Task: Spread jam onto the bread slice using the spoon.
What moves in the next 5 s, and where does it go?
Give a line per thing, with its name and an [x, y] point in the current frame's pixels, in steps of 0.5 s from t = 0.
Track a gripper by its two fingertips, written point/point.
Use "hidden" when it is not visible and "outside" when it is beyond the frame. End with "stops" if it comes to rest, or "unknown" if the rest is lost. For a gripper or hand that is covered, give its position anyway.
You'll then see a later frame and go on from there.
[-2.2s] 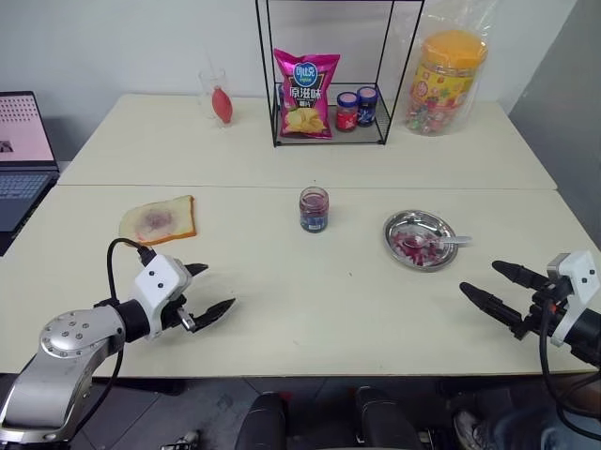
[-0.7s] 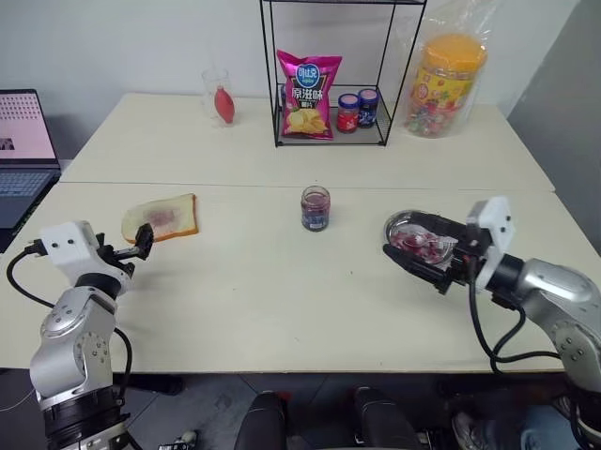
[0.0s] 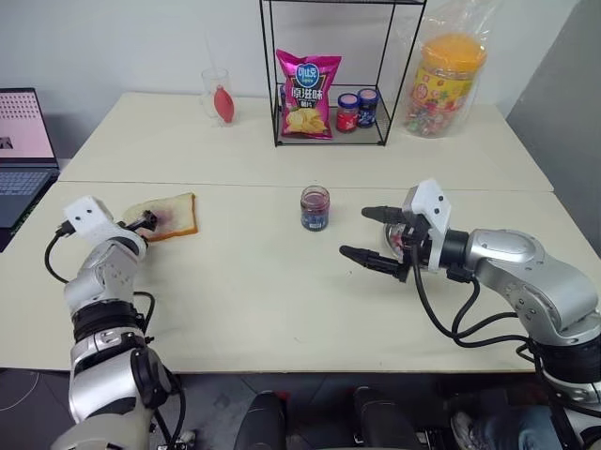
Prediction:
bread slice: [161, 219] [161, 219] [164, 215] [201, 223] [277, 298] [299, 298] [308, 275] [308, 275] [308, 275] [303, 275] [299, 276]
left gripper: [134, 232]/[149, 213] [139, 227]/[143, 218] [138, 220]/[135, 214] [173, 215]/[173, 210] [261, 269]/[264, 265] [295, 267]/[298, 268] [309, 240]/[313, 250] [289, 229]/[298, 253] [264, 217]/[278, 257] [304, 235]/[311, 289] [327, 247]/[329, 304]
right gripper: [361, 212]/[339, 249] [360, 215]/[342, 255] [356, 212]/[341, 256] [367, 214]/[353, 260] [383, 234]/[372, 282] [386, 257]/[376, 308] [388, 272]/[379, 324] [425, 244]/[403, 287] [470, 208]/[433, 240] [510, 221]/[470, 213] [484, 236]/[460, 218]

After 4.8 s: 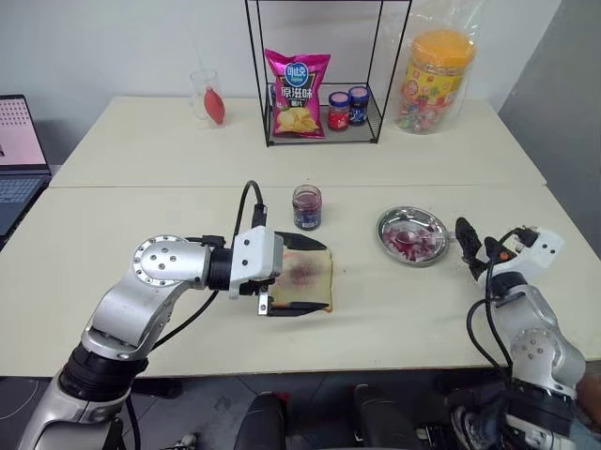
metal spoon: [427, 236] [426, 235] [425, 234] [425, 233] [423, 233] [431, 234] [439, 234] [440, 232] [439, 231] [433, 232] [430, 233]
left gripper: [328, 247]/[330, 305] [327, 247]/[328, 304] [326, 247]/[327, 302] [322, 244]/[325, 298] [318, 239]/[323, 292] [319, 237]/[324, 289] [321, 235]/[326, 287] [322, 234]/[328, 285] [323, 233]/[328, 285] [324, 233]/[329, 285] [323, 238]/[327, 291]
right gripper: [488, 238]/[460, 218] [477, 232]/[459, 217] [466, 226]/[457, 215] [460, 221]/[457, 212] [456, 219]/[453, 210] [458, 218]/[453, 205] [459, 218]/[454, 203] [462, 211]/[456, 191] [469, 206]/[464, 188] [477, 205]/[473, 190] [456, 230]/[453, 216]

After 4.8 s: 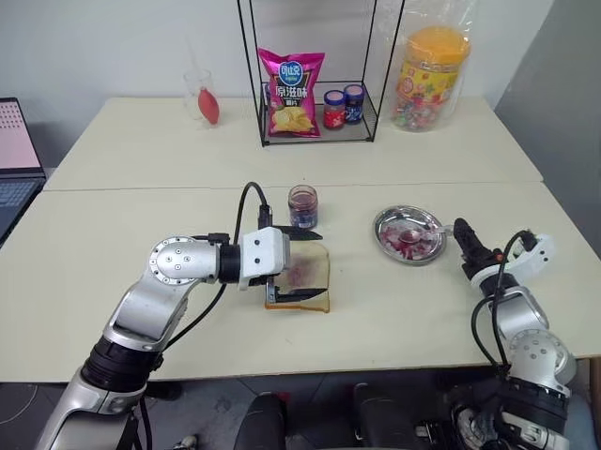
metal spoon: [430, 233] [430, 233] [428, 231] [427, 230] [414, 178] [354, 150] [312, 166] [309, 181] [308, 192] [308, 194] [313, 187]
left gripper: [324, 237]/[328, 290] [322, 240]/[326, 292] [321, 240]/[325, 292] [320, 240]/[324, 292] [276, 224]/[294, 267] [234, 211]/[266, 242] [224, 211]/[260, 237] [228, 212]/[263, 238] [230, 211]/[265, 237] [232, 210]/[267, 236] [235, 208]/[269, 235]
right gripper: [462, 233]/[458, 219] [448, 226]/[444, 211] [451, 223]/[449, 211] [454, 220]/[454, 210] [446, 151]/[447, 140] [371, 112]/[370, 103] [312, 133]/[309, 126] [306, 153]/[303, 146] [305, 169]/[301, 162] [308, 174]/[305, 166] [321, 167]/[317, 157]

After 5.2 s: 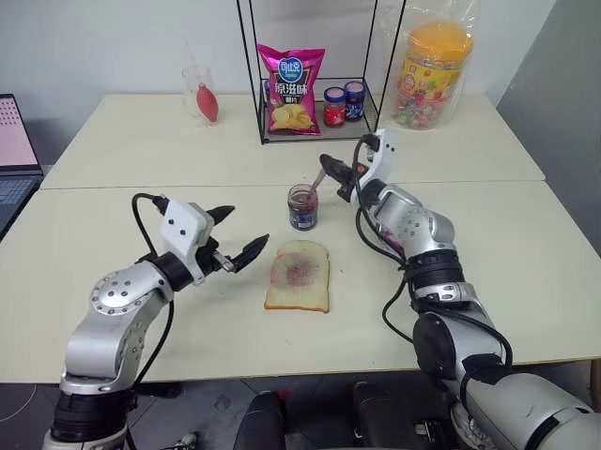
metal spoon: [314, 186] [316, 183] [315, 181] [315, 181] [316, 180] [318, 178] [319, 176] [318, 181] [305, 210] [292, 240] [292, 249]
left gripper: [236, 206]/[269, 233] [236, 205]/[269, 233] [237, 202]/[272, 230] [239, 202]/[273, 229] [239, 201]/[273, 229] [240, 201]/[274, 228] [241, 200]/[275, 228] [241, 205]/[274, 234] [239, 234]/[270, 266] [238, 262]/[267, 297] [236, 265]/[264, 300]
right gripper: [324, 165]/[321, 156] [329, 161]/[326, 152] [333, 157]/[330, 148] [335, 156]/[332, 146] [336, 155]/[334, 145] [339, 155]/[337, 146] [343, 155]/[341, 146] [340, 159]/[337, 150] [319, 182]/[316, 174] [298, 206]/[294, 199] [298, 218]/[294, 210]

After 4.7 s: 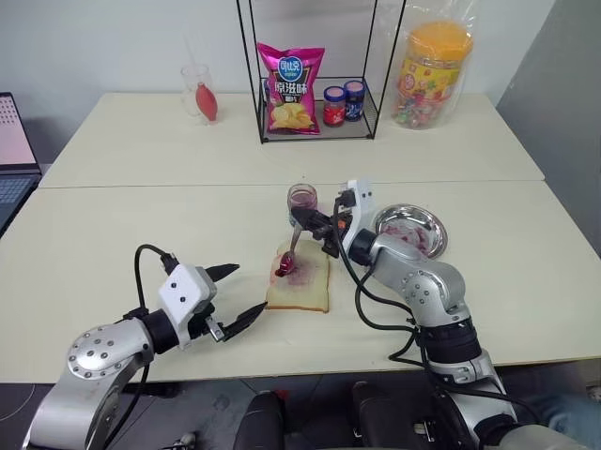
metal spoon: [291, 248] [292, 249] [294, 250] [295, 251] [306, 248] [313, 248] [304, 252] [325, 246] [311, 253] [309, 261] [316, 263]
left gripper: [240, 265]/[268, 302] [233, 265]/[262, 300] [226, 265]/[256, 297] [220, 264]/[252, 295] [225, 264]/[255, 296] [230, 268]/[259, 301] [232, 270]/[260, 304] [233, 271]/[262, 305] [237, 270]/[264, 305] stops
right gripper: [295, 217]/[291, 209] [300, 218]/[296, 211] [305, 220]/[302, 212] [309, 222]/[306, 214] [322, 221]/[319, 213] [329, 220]/[327, 211] [320, 224]/[317, 215] [343, 219]/[340, 210] [327, 224]/[324, 216] [325, 232]/[322, 224] [332, 234]/[329, 226]

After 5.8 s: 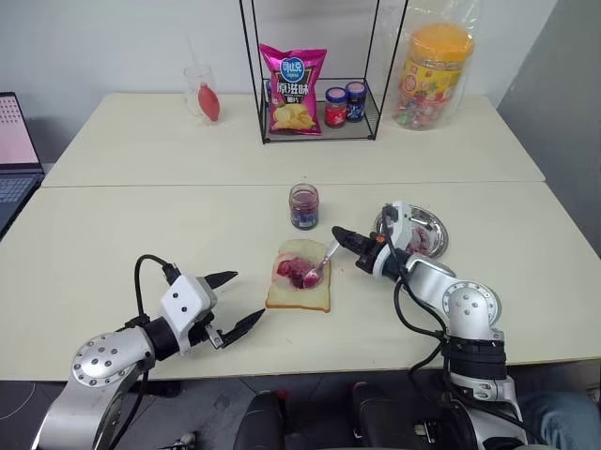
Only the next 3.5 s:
metal spoon: [321, 264] [322, 239] [412, 205] [438, 227] [438, 229] [437, 230] [435, 231] [432, 232]
left gripper: [239, 273]/[266, 308] [241, 268]/[268, 307] [315, 220]/[338, 270] [330, 225]/[351, 271] [337, 222]/[359, 269] [317, 219]/[341, 264] [255, 219]/[281, 259] [193, 219]/[222, 254]
right gripper: [335, 235]/[332, 228] [341, 205]/[337, 198] [439, 181]/[439, 171] [465, 209]/[465, 200] [458, 213]/[457, 200] [460, 217]/[452, 207] [471, 218]/[452, 224] [483, 218]/[452, 241]

